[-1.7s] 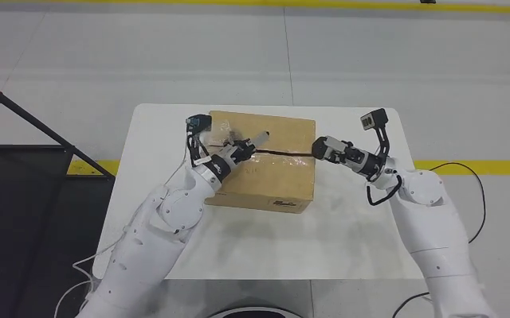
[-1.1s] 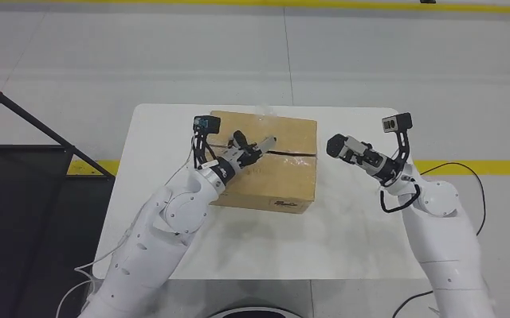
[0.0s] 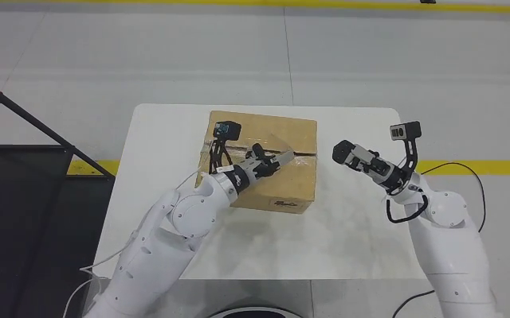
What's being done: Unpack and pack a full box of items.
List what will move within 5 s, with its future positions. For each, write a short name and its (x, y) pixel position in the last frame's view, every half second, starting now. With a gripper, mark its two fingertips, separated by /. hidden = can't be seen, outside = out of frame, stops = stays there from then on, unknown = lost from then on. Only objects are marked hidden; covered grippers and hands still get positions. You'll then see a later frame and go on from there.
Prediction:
robot's left gripper: (258, 150)/(294, 153) (277, 154)/(316, 160) (265, 129)/(296, 127) (173, 124)/(178, 113) (156, 134)/(152, 123) (156, 134)/(151, 123) (174, 135)/(173, 125) (208, 139)/(218, 128) (232, 147)/(247, 134) (237, 142)/(250, 125) (236, 136)/(244, 115)
robot's right gripper: (354, 148)/(334, 148) (354, 151)/(334, 151) (339, 153)/(330, 150) (279, 161)/(316, 139) (272, 152)/(304, 134) (286, 138)/(287, 138) (291, 125)/(292, 125) (288, 118)/(289, 118) (297, 121)/(298, 121) (303, 122)/(303, 121) (298, 120)/(298, 120)

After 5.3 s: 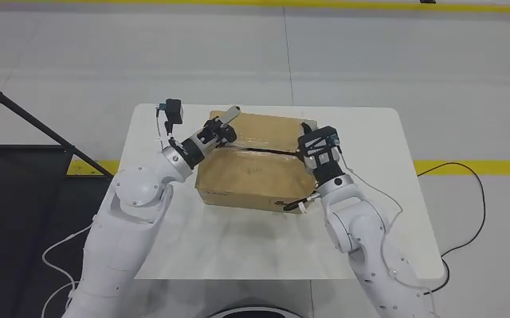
robot's left gripper: (229, 131)/(237, 108) (241, 139)/(256, 119) (249, 142)/(267, 124) (252, 144)/(271, 126) (255, 145)/(275, 128) (265, 147)/(288, 132) (279, 147)/(304, 133) (295, 151)/(323, 138) (295, 137)/(320, 123) (180, 119)/(182, 102) (136, 149)/(128, 130)
robot's right gripper: (299, 124)/(299, 124) (300, 127)/(300, 127) (300, 131)/(301, 131) (291, 139)/(311, 132) (304, 136)/(332, 129) (320, 143)/(359, 138) (332, 153)/(376, 148) (348, 159)/(388, 155) (353, 150)/(376, 153) (319, 142)/(314, 145) (254, 125)/(256, 143)

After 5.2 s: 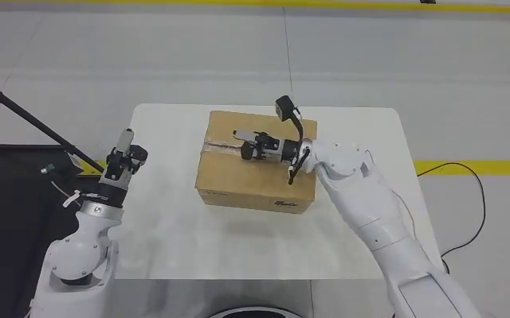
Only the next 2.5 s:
robot's left gripper: (136, 149)/(127, 131) (145, 144)/(138, 125) (149, 136)/(144, 116) (147, 132)/(142, 111) stops
robot's right gripper: (235, 132)/(243, 149) (248, 132)/(253, 152) (277, 131)/(276, 152) (306, 132)/(297, 153) (327, 136)/(313, 156) (334, 137)/(318, 158)

